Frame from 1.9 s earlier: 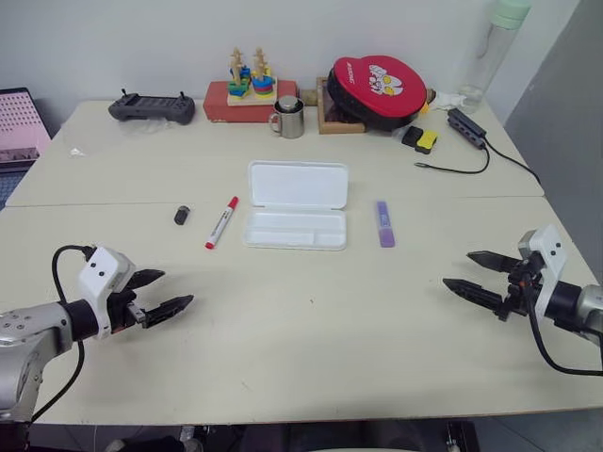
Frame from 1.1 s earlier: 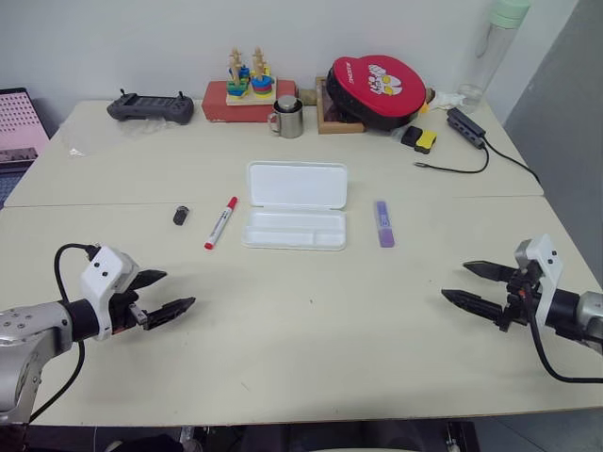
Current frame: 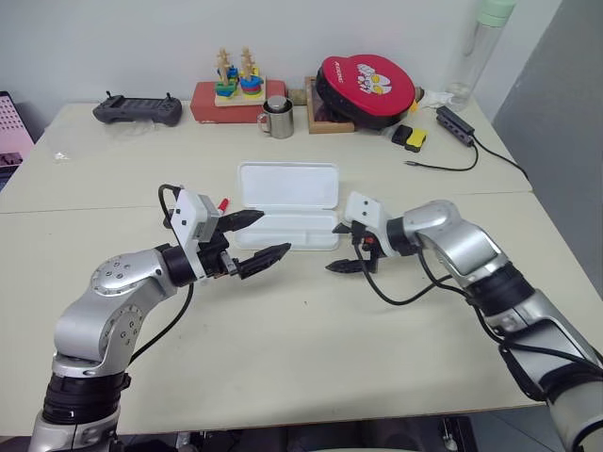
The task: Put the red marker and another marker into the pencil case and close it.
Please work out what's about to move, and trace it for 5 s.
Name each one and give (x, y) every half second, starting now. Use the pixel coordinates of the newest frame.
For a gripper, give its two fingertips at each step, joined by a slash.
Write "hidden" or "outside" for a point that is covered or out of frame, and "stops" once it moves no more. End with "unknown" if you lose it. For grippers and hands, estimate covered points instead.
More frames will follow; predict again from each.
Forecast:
white plastic pencil case: (288, 206) (284, 207) (287, 221) (291, 239) (285, 254) (285, 255) (287, 255) (287, 255) (292, 252) (290, 253) (287, 254)
red and white marker: (212, 224) (209, 226) (208, 226) (208, 226) (211, 225) (211, 225) (213, 224) (208, 223) (228, 200) (260, 233) (291, 266)
left gripper: (265, 213)/(291, 245) (245, 217)/(274, 247) (222, 228)/(252, 257) (197, 240)/(229, 268) (176, 236)/(212, 257) (181, 238)/(215, 253) (195, 233)/(223, 244) (201, 233)/(210, 235) (219, 214)/(226, 218) (247, 236)/(252, 244) (275, 259)/(277, 271)
right gripper: (332, 231)/(325, 267) (318, 238)/(315, 256) (316, 257)/(315, 269) (318, 279)/(317, 288) (307, 279)/(309, 301) (294, 198)/(285, 242) (296, 173)/(281, 219) (300, 172)/(285, 218) (322, 165)/(309, 211) (345, 184)/(333, 229) (368, 202)/(356, 248)

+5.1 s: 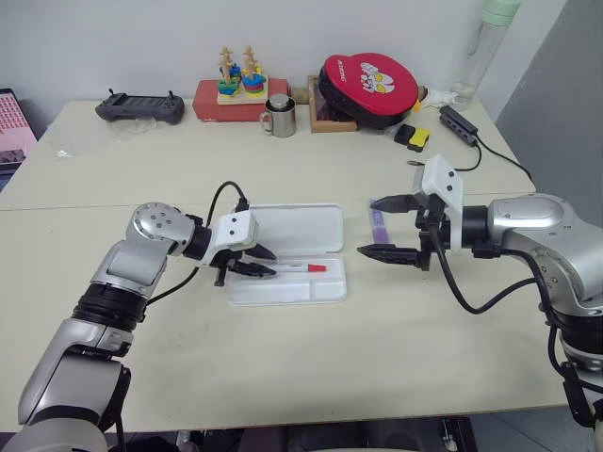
flat purple marker: (378, 222) (378, 222) (381, 223) (389, 218) (318, 179) (282, 269) (268, 282) (270, 290) stops
small black sharpener: hidden hidden hidden (181, 214) hidden (171, 218) stops
left gripper: (276, 258)/(277, 273) (321, 211)/(330, 255) (331, 197)/(349, 237) (337, 191)/(359, 230) (225, 238)/(245, 276) (205, 273)/(225, 312) (209, 265)/(230, 303) (205, 257)/(229, 292) (182, 231)/(208, 248) (172, 214)/(199, 217) (171, 215)/(185, 216)
right gripper: (369, 205)/(357, 249) (397, 194)/(371, 216) (391, 217)/(374, 226) (396, 224)/(384, 227) (332, 184)/(325, 197) (288, 262)/(285, 280) (274, 273)/(271, 292) (271, 261)/(266, 288) (264, 184)/(247, 222) (265, 137)/(240, 180) (275, 133)/(250, 175)

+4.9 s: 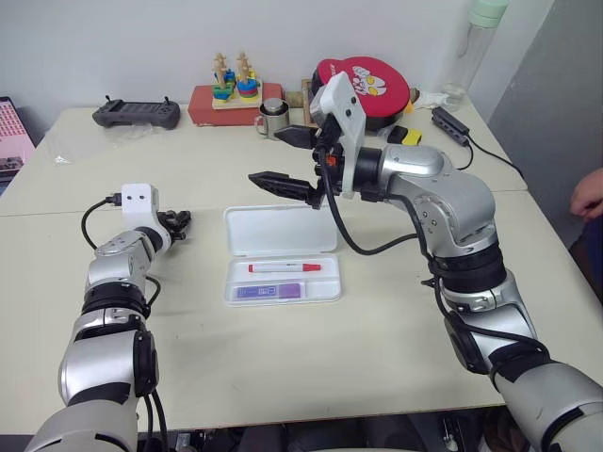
white plastic pencil case: (283, 255) (279, 256) (288, 254) (294, 251) (294, 251) (292, 252) (288, 253) (285, 255) (285, 273) (285, 280) (285, 281)
small black sharpener: (170, 219) (167, 221) (307, 194) (323, 276) (327, 283) (324, 284) (320, 286) (318, 288) (318, 291) hidden hidden
left gripper: (172, 214)/(187, 215) (166, 218)/(174, 219) (312, 189)/(316, 198) (328, 270)/(331, 281) (334, 276)/(337, 289) (337, 249)/(347, 284) (240, 211)/(268, 235) (217, 220)/(245, 246) (210, 231)/(236, 261) (222, 236)/(244, 270) (211, 226)/(236, 252)
right gripper: (273, 134)/(248, 176) (284, 129)/(259, 171) (347, 176)/(337, 225) (354, 225)/(346, 277) (354, 225)/(343, 274) (352, 222)/(341, 271) (334, 169)/(324, 188) (326, 195)/(322, 202) (308, 238)/(306, 243) (306, 274)/(305, 279) (320, 256)/(317, 266)

